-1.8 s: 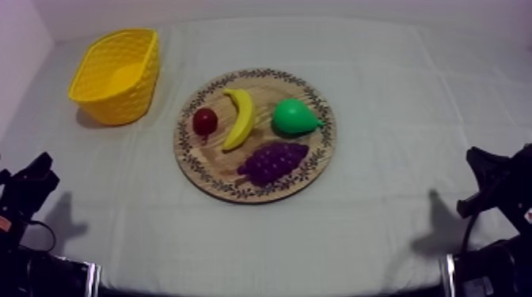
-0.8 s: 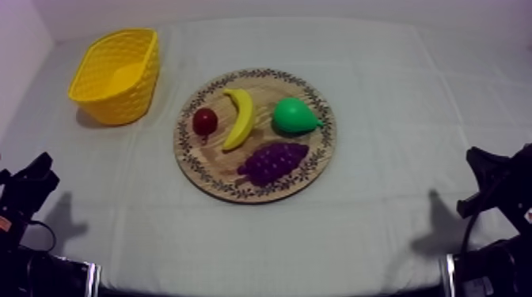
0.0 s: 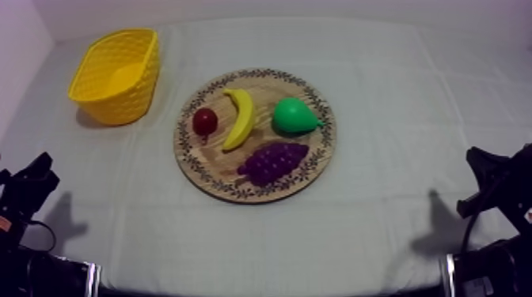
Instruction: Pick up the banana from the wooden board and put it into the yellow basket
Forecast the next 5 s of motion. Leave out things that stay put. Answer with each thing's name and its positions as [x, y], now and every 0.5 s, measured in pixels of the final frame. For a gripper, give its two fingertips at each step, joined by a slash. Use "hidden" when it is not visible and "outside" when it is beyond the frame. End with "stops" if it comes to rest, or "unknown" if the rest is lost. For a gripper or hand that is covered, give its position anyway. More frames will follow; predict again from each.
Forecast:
left gripper: [45, 153]/[51, 158] [56, 94]/[60, 100] [67, 34]/[69, 42] outside [224, 12]/[231, 12] [230, 46]/[237, 44] [231, 75]/[239, 74] [227, 83]/[235, 82] [227, 86]/[239, 85] [217, 91]/[258, 91] [216, 103]/[265, 103]

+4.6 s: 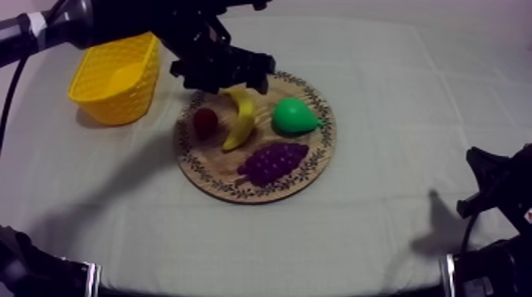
yellow banana: [244, 119] [244, 119] [244, 119] [244, 119] [244, 119] [243, 116] [238, 81] [159, 17] [81, 30] [96, 53] [108, 71]
left gripper: [214, 92]/[264, 93] [217, 106]/[265, 107] [221, 117]/[266, 118] [225, 122]/[265, 122] [232, 122]/[258, 122] [234, 118]/[257, 119] [230, 79]/[257, 80] [149, 10]/[176, 6] [69, 25]/[94, 19] [86, 51]/[110, 46] [99, 69]/[121, 65]

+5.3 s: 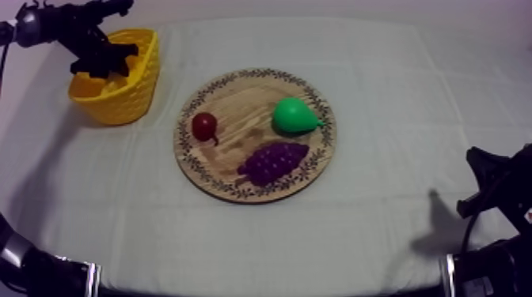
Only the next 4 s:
left gripper: [106, 78]/[127, 75] [107, 82]/[128, 76] [115, 62]/[122, 60] [80, 40]/[88, 41] [33, 92]/[41, 109] [44, 146]/[50, 152] [44, 148]/[50, 153] stops

